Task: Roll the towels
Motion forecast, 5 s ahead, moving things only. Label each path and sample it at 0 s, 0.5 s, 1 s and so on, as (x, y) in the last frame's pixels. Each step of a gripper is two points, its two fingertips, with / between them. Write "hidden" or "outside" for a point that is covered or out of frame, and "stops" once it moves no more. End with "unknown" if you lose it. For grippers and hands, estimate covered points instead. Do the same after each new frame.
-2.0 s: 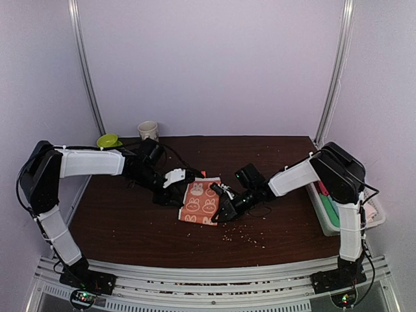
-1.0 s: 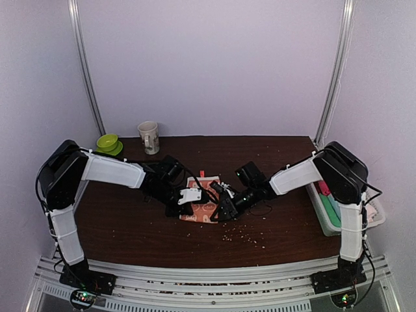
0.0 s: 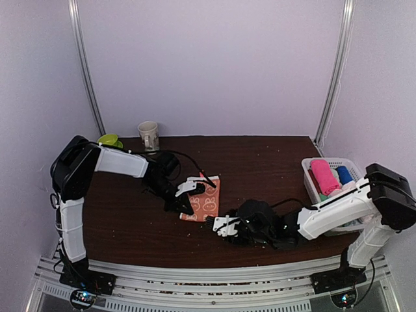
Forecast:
orange bunny-print towel: (202, 199) (200, 199) (199, 198) (194, 198) (188, 204) (184, 208) (184, 209) (185, 209) (186, 209) (187, 209) (184, 206)
robot's left gripper: (192, 214)/(192, 214) (191, 215)/(191, 215) (191, 215)/(191, 215) (187, 213)/(186, 216) (169, 201)/(167, 217) (159, 208)/(156, 229) (167, 216)/(162, 234) (169, 218)/(166, 233) (171, 226)/(171, 227) (171, 226)/(171, 226) (171, 221)/(171, 222)
robot's right gripper: (220, 230)/(223, 216) (213, 228)/(212, 216) (212, 220)/(211, 211) (208, 217)/(208, 216) (204, 223)/(204, 222) (198, 229)/(198, 228) (195, 229)/(196, 229) (197, 230)/(197, 230) (197, 229)/(198, 228) (204, 222)/(207, 214) (208, 227)/(210, 213)

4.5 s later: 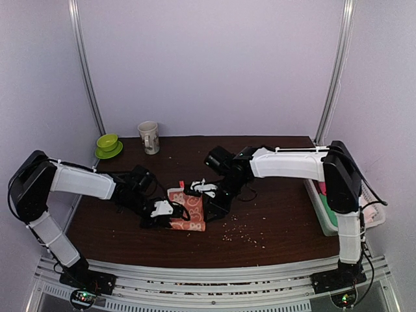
orange bunny-print towel: (187, 209) (184, 205) (184, 205) (184, 205) (183, 203) (183, 202) (183, 200) (182, 200) (182, 200) (184, 201) (190, 203)
robot's left gripper: (171, 225)/(171, 226) (171, 221)/(171, 222) (170, 220)/(170, 220) (170, 219)/(170, 220) (170, 217)/(170, 218) (165, 208)/(166, 214) (157, 194)/(157, 210) (166, 202)/(164, 219) (166, 204)/(164, 216) (166, 210)/(166, 210) (172, 215)/(171, 217)
robot's right gripper: (205, 222)/(208, 213) (207, 228)/(208, 214) (195, 220)/(196, 213) (196, 212)/(199, 205) (196, 211)/(198, 206) (195, 210)/(197, 205) (193, 209)/(195, 205) (193, 209)/(196, 206) (193, 210)/(195, 207) (193, 211)/(196, 207) (210, 214)/(215, 205)

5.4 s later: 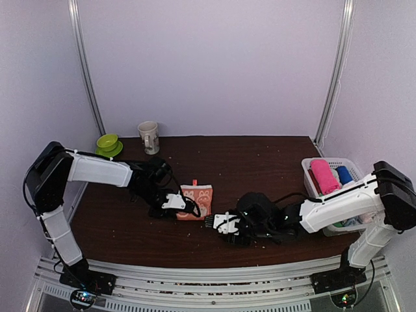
orange bunny-print towel: (195, 203) (195, 204) (195, 204) (193, 206) (188, 207) (187, 206) (188, 204) stops
robot's left gripper: (176, 217)/(176, 218) (176, 220)/(176, 221) (176, 222)/(175, 223) (174, 218)/(170, 227) (156, 199)/(154, 217) (153, 202)/(152, 218) (166, 211)/(164, 224) (172, 206)/(170, 220) (174, 204)/(172, 218) (176, 199)/(176, 213) (177, 208)/(177, 209)
robot's right gripper: (219, 235)/(222, 219) (203, 229)/(204, 214) (200, 223)/(200, 215) (198, 222)/(199, 219) (195, 221)/(196, 219) (193, 219)/(193, 217) stops

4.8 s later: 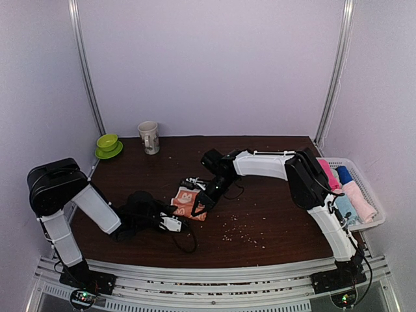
orange bunny-print towel: (190, 204) (193, 204) (198, 205) (197, 204) (198, 205) (198, 204) (197, 204) (194, 203) (189, 203) (187, 207) (186, 214)
robot's left gripper: (176, 207)/(176, 211) (180, 209)/(180, 210) (182, 215)/(182, 217) (183, 215)/(183, 216) (183, 216)/(183, 217) (183, 217)/(183, 218) (182, 214)/(180, 219) (161, 204)/(157, 224) (154, 202)/(152, 227) (159, 199)/(157, 222) (172, 209)/(167, 228)
robot's right gripper: (194, 216)/(195, 215) (198, 216)/(200, 212) (223, 213)/(228, 202) (220, 234)/(222, 216) (205, 226)/(205, 209) (204, 215)/(205, 203) (203, 214)/(204, 209) (201, 215)/(202, 210) (196, 214)/(197, 210) (191, 214)/(192, 211) (191, 224)/(192, 223)

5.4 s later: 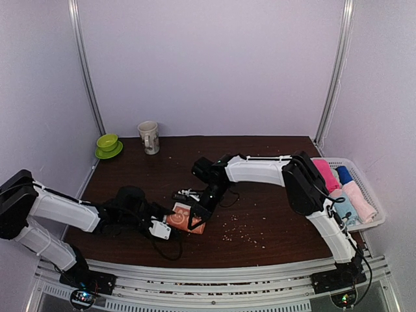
robot's left gripper: (174, 213)/(170, 230) (176, 220)/(174, 227) (177, 225)/(176, 226) stops
robot's right gripper: (190, 229)/(191, 228) (189, 230)/(191, 229) (192, 230)/(195, 226) (197, 214)/(203, 207) (194, 218)/(204, 209) (211, 203)/(228, 189) (219, 221)/(232, 200) (212, 233)/(222, 207) (194, 232)/(198, 210) (195, 232)/(197, 214) (195, 225)/(196, 219)

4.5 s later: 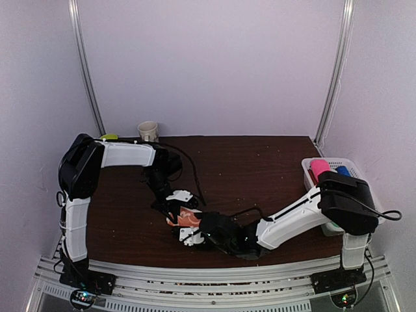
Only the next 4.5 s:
robot's left gripper: (177, 223)/(176, 224) (176, 223)/(176, 224) (174, 212)/(166, 223) (163, 195)/(158, 211) (172, 204)/(167, 221) (175, 208)/(172, 218) (178, 211)/(177, 215) stops
robot's right gripper: (194, 232)/(196, 213) (195, 226)/(196, 219) (193, 224)/(194, 220) (191, 221)/(193, 217) (184, 219)/(187, 215) (184, 219)/(186, 216) (184, 221)/(190, 216) (189, 218)/(199, 213) (184, 213)/(197, 210) (181, 215)/(192, 214)

